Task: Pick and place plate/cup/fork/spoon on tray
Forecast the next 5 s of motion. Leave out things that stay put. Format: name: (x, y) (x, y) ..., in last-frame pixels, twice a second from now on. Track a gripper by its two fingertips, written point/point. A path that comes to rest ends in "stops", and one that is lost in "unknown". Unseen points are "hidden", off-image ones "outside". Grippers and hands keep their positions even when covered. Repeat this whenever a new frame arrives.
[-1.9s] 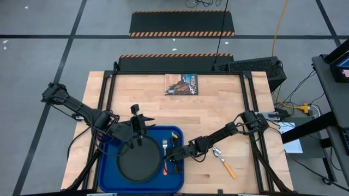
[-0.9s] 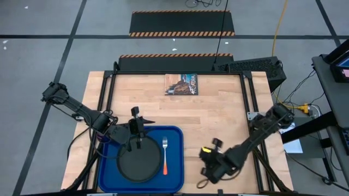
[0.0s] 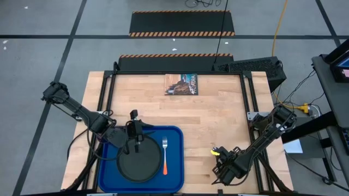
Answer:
spoon with orange handle: (224, 162) (220, 162) (200, 163) (180, 159) (173, 157) (174, 154) stops
robot's left gripper: (155, 126)/(155, 131) (155, 126)/(155, 131) (155, 126)/(156, 131) (155, 126)/(156, 131) (157, 128)/(157, 133) (156, 131)/(156, 136) (156, 131)/(156, 137) (156, 131)/(156, 137) (156, 132)/(156, 137) (154, 135)/(154, 140) (145, 127)/(145, 133)
robot's right gripper: (220, 163)/(226, 158) (221, 161)/(223, 160) (198, 159)/(199, 158) (179, 157)/(179, 156) (171, 155)/(171, 155) (173, 153)/(173, 153) (175, 152)/(175, 152) (174, 152)/(175, 152) (174, 152)/(176, 152) (172, 152)/(174, 150) (179, 147)/(179, 144)

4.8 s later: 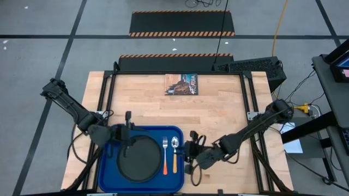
robot's left gripper: (150, 131)/(149, 137) (146, 126)/(145, 132) (149, 112)/(149, 118) (150, 111)/(150, 111) (149, 113)/(149, 113) (148, 114)/(148, 114) stops
robot's right gripper: (174, 152)/(175, 148) (188, 132)/(188, 132) (201, 120)/(201, 120) (207, 114)/(207, 114) (207, 114)/(207, 114) (208, 118)/(208, 118) (210, 119)/(210, 119) (212, 118)/(212, 118) (216, 117)/(216, 117) (220, 117)/(220, 117) (219, 118)/(219, 118)

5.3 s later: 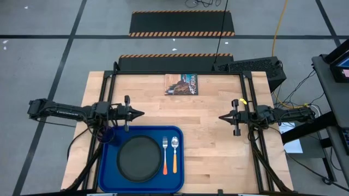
robot's left gripper: (144, 113)/(144, 113) (144, 117)/(144, 117) (141, 118)/(141, 118) (136, 116)/(136, 116) stops

